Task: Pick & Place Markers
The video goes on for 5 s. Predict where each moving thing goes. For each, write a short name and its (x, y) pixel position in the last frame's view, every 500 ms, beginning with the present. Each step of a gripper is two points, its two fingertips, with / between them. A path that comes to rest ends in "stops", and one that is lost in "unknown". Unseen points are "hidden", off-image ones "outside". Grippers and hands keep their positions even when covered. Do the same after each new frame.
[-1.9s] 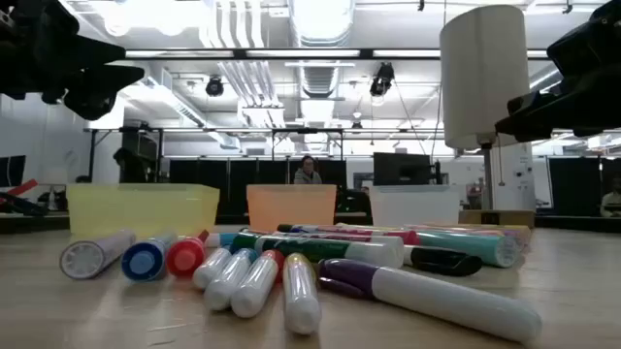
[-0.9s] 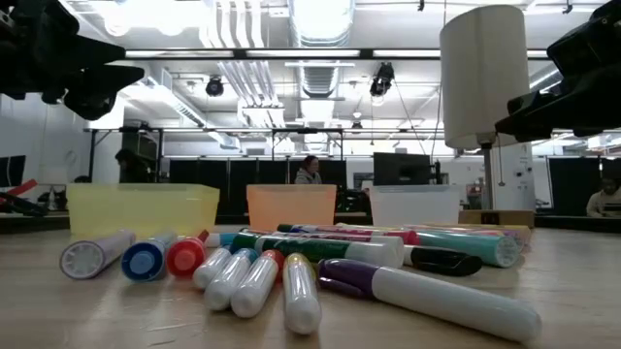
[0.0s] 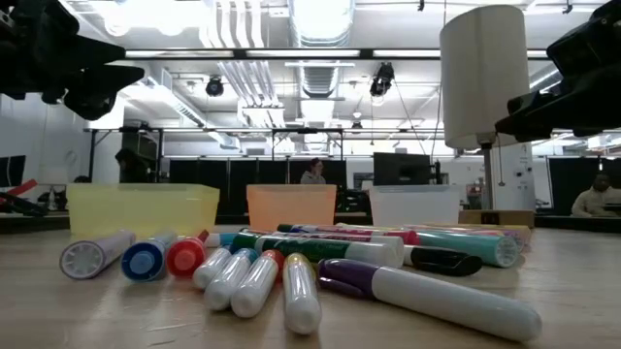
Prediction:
orange highlighter: (480, 233) (480, 233) (480, 233) (480, 233) (480, 233) (480, 233) (483, 233) (487, 228) (429, 155) (415, 157) (415, 181)
robot's right gripper: (523, 124)/(496, 131) (539, 75)/(513, 111) (486, 98)/(484, 131) (478, 132)/(488, 161) (478, 196)/(494, 197) (477, 228)/(491, 222) (485, 244)/(498, 238) (489, 240)/(493, 239) (434, 157)/(438, 158) (414, 151)/(418, 151) (415, 182)/(420, 183)

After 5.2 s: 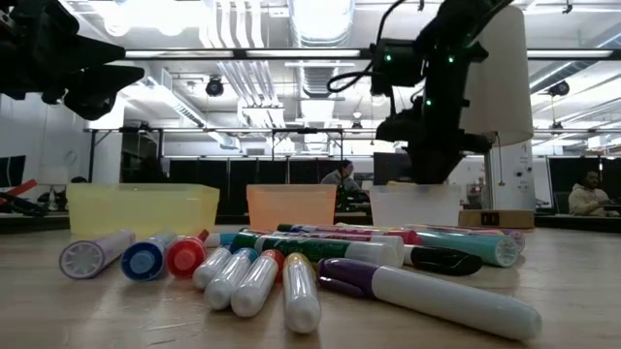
orange highlighter: (415, 191) (415, 207) (415, 224) stops
purple highlighter: (468, 238) (468, 238) (468, 238) (468, 238) (468, 238) (470, 238) (482, 238) (466, 199) (430, 152) (410, 168) (412, 201)
robot's right gripper: (422, 196)/(427, 196) (420, 203)/(427, 204) (407, 198)/(418, 200) (388, 147)/(399, 155) (431, 169)/(447, 178) (450, 218)/(472, 221) (466, 244)/(481, 244) (460, 207)/(465, 208) (415, 152)/(420, 153) (399, 169)/(404, 169) (406, 203)/(411, 202)

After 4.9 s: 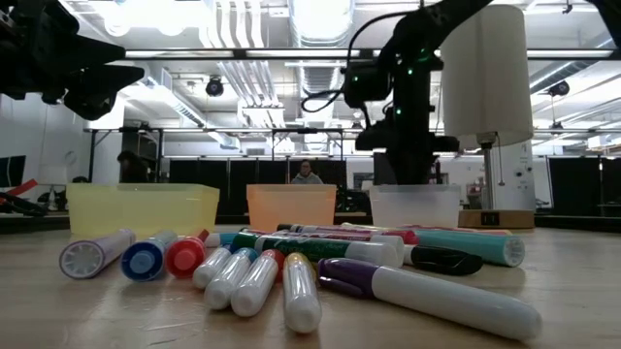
purple highlighter: (411, 199) (414, 210) (417, 221) stops
yellow highlighter: (459, 238) (459, 238) (459, 238) (459, 238) (459, 238) (459, 238) (465, 238) (476, 221) (424, 159) (420, 177) (416, 194)
robot's right gripper: (405, 198)/(410, 197) (402, 204)/(411, 203) (394, 191)/(406, 192) (383, 165)/(397, 168) (404, 170)/(417, 173) (416, 205)/(431, 207) (426, 236)/(441, 237) (422, 227)/(427, 228) (391, 151)/(395, 151) (392, 164)/(396, 163) (398, 198)/(403, 198)

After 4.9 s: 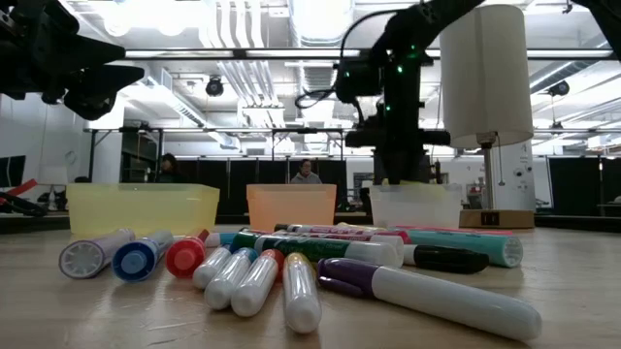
yellow highlighter: (417, 191) (413, 204) (410, 216) (408, 224) stops
pink highlighter: (452, 239) (452, 239) (452, 239) (452, 239) (452, 239) (449, 234) (436, 208) (422, 182) (412, 169) (407, 178) (415, 193)
teal highlighter: (458, 246) (458, 246) (458, 246) (458, 246) (458, 246) (460, 246) (468, 245) (476, 245) (477, 245) (470, 245) (466, 245)
robot's right gripper: (395, 191)/(400, 191) (396, 208)/(405, 207) (392, 189)/(405, 189) (386, 155)/(398, 160) (438, 156)/(452, 162) (446, 203)/(464, 207) (470, 249)/(485, 251) (449, 225)/(454, 226) (428, 157)/(432, 157) (410, 174)/(414, 174) (420, 198)/(427, 197)

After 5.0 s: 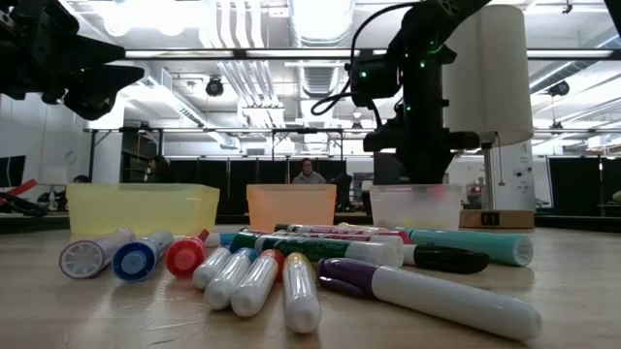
pink highlighter: (415, 193) (423, 224) stops
teal highlighter: (466, 245) (477, 244) (473, 244) (472, 244) (476, 244) (475, 244) (449, 201) (420, 149) (413, 168) (413, 189) (415, 205)
robot's right gripper: (420, 198)/(427, 197) (410, 189)/(422, 188) (420, 167)/(433, 170) (391, 137)/(407, 149) (417, 199)/(441, 208) (456, 250)/(480, 250) (457, 211)/(463, 212) (412, 141)/(417, 142) (412, 173)/(416, 173) (415, 206)/(419, 205) (412, 206)/(420, 205)

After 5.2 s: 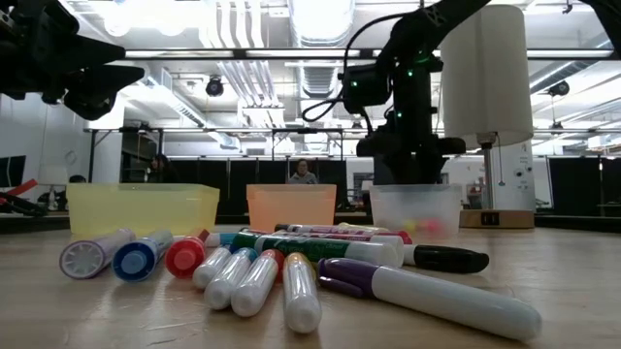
teal highlighter: (415, 211) (433, 224) stops
yellow highlighter: (372, 234) (372, 234) (372, 234) (372, 234) (372, 234) (372, 227) (383, 175) (396, 156) (406, 177) (417, 199) (419, 207)
robot's right gripper: (406, 202)/(421, 200) (371, 165)/(391, 170) (332, 127)/(353, 141) (334, 175)/(359, 186) (351, 220)/(371, 224) (364, 241)/(378, 242) (381, 175)/(385, 175) (387, 136)/(390, 135) (414, 169)/(417, 167) (422, 196)/(426, 194) (419, 201)/(425, 197)

